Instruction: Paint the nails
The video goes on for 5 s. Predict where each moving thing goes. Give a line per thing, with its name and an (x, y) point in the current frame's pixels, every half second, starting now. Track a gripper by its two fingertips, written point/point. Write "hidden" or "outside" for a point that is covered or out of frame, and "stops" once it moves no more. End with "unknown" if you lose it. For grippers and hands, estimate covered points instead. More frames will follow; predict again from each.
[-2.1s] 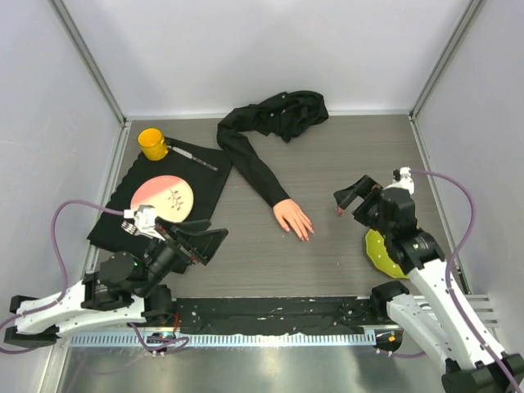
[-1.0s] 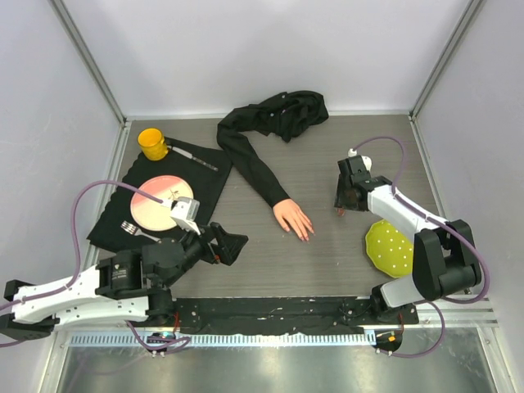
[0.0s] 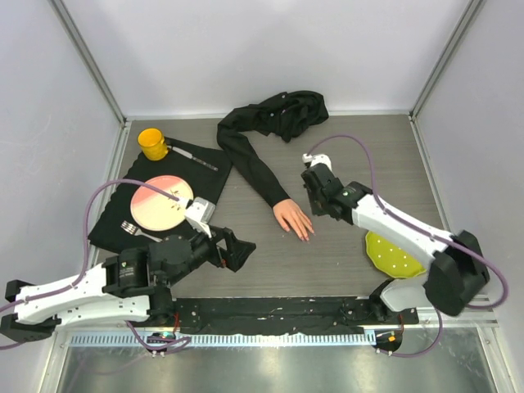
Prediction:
pink nail polish bottle with white cap: hidden (288, 233) (282, 253) (275, 253) (268, 242) (257, 228) (247, 223) (244, 218) stops
robot's left gripper: (229, 230)/(255, 242) (249, 228)/(265, 245) (272, 250)/(275, 266) (275, 256)/(276, 268) (274, 257)/(274, 263) (258, 233)/(261, 239) (249, 228)/(253, 233) (247, 223)/(251, 229) stops
robot's right gripper: (319, 205)/(321, 204) (295, 234)/(297, 233) (288, 249)/(289, 246) (282, 248)/(283, 246) (279, 246)/(280, 243) (263, 222)/(276, 218) (258, 213)/(274, 209) (247, 211)/(262, 208) (246, 208)/(263, 204) (244, 210)/(254, 207) (240, 212)/(248, 210)

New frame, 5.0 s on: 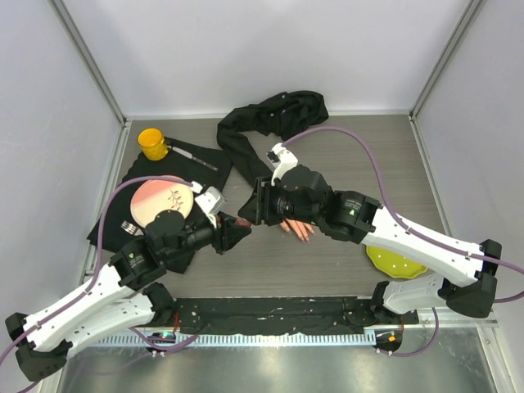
pink nail polish bottle with white cap: (243, 220) (238, 235) (229, 230) (225, 219) (223, 215) (221, 221) (223, 246) (222, 238) (221, 223) stops
robot's left gripper: (245, 224)/(250, 229) (242, 238)/(245, 244) (239, 262)/(239, 269) (228, 223)/(233, 229) (225, 216)/(231, 221) (224, 220)/(229, 225) (232, 260)/(233, 267) (228, 242)/(230, 248) (224, 222)/(228, 228) (224, 220)/(229, 226) (237, 254)/(239, 261)
robot's right gripper: (240, 212)/(249, 210) (237, 227)/(238, 225) (231, 252)/(230, 248) (237, 205)/(256, 194) (220, 201)/(233, 196) (219, 210)/(221, 209) (221, 253)/(221, 250) (219, 242)/(226, 223) (226, 204)/(241, 194) (219, 209)/(227, 205) (223, 243)/(223, 240)

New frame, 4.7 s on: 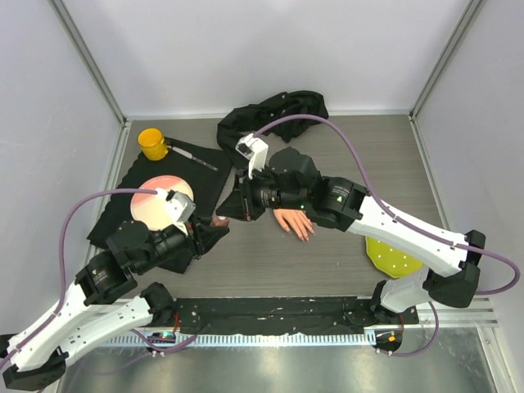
pink nail polish bottle with white cap: (219, 219) (218, 223) (216, 226) (223, 221) (224, 224) (224, 232) (224, 245) (222, 244) (222, 235) (224, 233) (224, 246)
robot's left gripper: (224, 222)/(229, 228) (236, 270)/(236, 278) (227, 235)/(231, 242) (229, 223)/(234, 229) (229, 224)/(234, 230) (227, 235)/(230, 241) (232, 254)/(233, 262) (228, 246)/(230, 253) (230, 235)/(233, 242) (231, 233)/(234, 240) (229, 243)/(231, 250)
robot's right gripper: (220, 211)/(221, 210) (223, 260)/(221, 257) (220, 237)/(227, 219) (222, 206)/(234, 197) (222, 210)/(223, 209) (222, 222)/(224, 219) (223, 248)/(222, 244) (223, 247)/(228, 226) (224, 214)/(238, 203) (225, 219)/(232, 214) (224, 232)/(225, 230)

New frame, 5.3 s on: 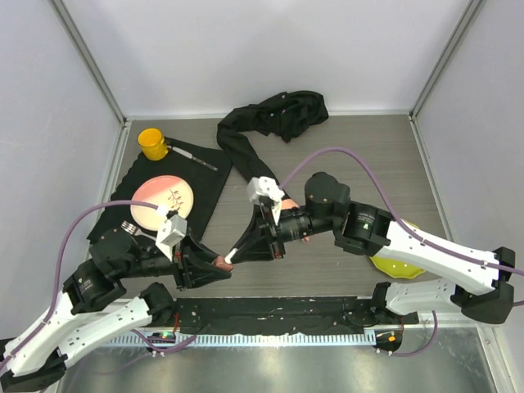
pink nail polish bottle with white cap: (224, 260) (225, 253) (218, 227) (216, 222) (220, 220) (225, 223) (224, 233) (224, 243) (219, 224) (216, 218) (222, 225)
robot's left gripper: (230, 263)/(230, 271) (232, 259)/(233, 267) (224, 229)/(227, 236) (222, 221)/(226, 228) (225, 219)/(230, 225) (231, 224)/(235, 230) (238, 263)/(238, 271) (233, 255)/(234, 263) (227, 226)/(231, 233) (225, 219)/(229, 225) (228, 222)/(233, 228)
robot's right gripper: (231, 256)/(231, 252) (233, 253)/(232, 249) (230, 222)/(248, 206) (214, 206)/(228, 199) (218, 210)/(221, 208) (219, 215)/(222, 212) (222, 259)/(220, 254) (217, 274)/(212, 244) (221, 220)/(234, 205) (215, 217)/(226, 208) (219, 215)/(222, 212)

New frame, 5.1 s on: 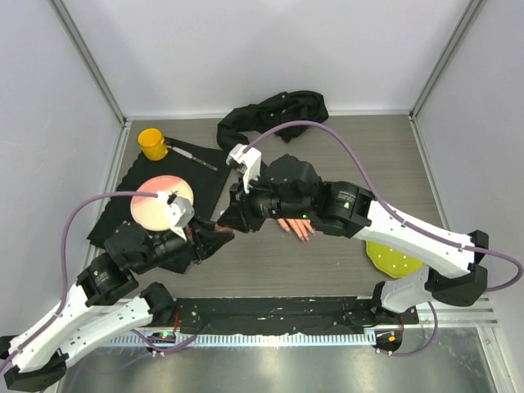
pink nail polish bottle with white cap: (224, 227) (221, 261) (217, 235) (218, 228) (220, 229) (221, 256) (222, 249) (226, 246) stops
robot's left gripper: (231, 228)/(235, 235) (232, 265)/(231, 274) (227, 237)/(230, 244) (226, 229)/(230, 236) (226, 229)/(230, 235) (233, 263)/(234, 272) (229, 255)/(230, 263) (232, 247)/(234, 254) stops
robot's right gripper: (219, 223)/(222, 219) (214, 260)/(213, 255) (211, 243)/(222, 220) (220, 213)/(235, 199) (217, 219)/(222, 215) (220, 256)/(221, 252) (215, 250)/(216, 243) (218, 246)/(228, 229) (222, 239)/(230, 228) (225, 238)/(227, 235) (226, 237)/(229, 233)

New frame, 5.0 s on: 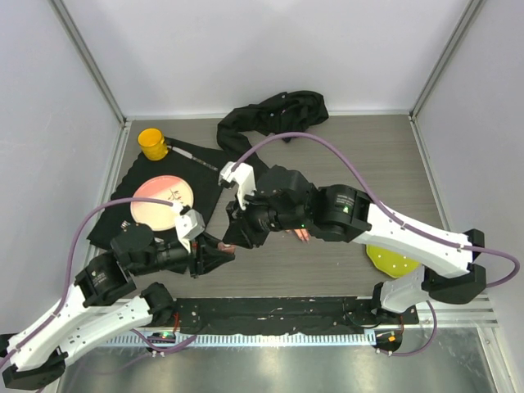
pink nail polish bottle with white cap: (227, 246) (227, 243) (229, 243) (229, 244) (226, 243) (220, 242) (214, 240) (209, 231) (212, 235) (216, 243) (222, 260)
robot's left gripper: (231, 247)/(234, 254) (232, 244)/(235, 251) (235, 247)/(237, 254) (234, 246)/(237, 253) (235, 253)/(237, 260) (237, 278)/(236, 287) (220, 241)/(224, 248) (215, 232)/(220, 239) (218, 233)/(222, 239) (220, 237)/(224, 244) (229, 265)/(230, 273)
robot's right gripper: (226, 238)/(228, 234) (226, 234)/(229, 229) (228, 238)/(230, 233) (227, 237)/(230, 232) (228, 245)/(230, 240) (230, 271)/(229, 265) (228, 240)/(243, 215) (218, 223)/(233, 207) (209, 224)/(220, 212) (210, 227)/(211, 227) (216, 258)/(216, 255)

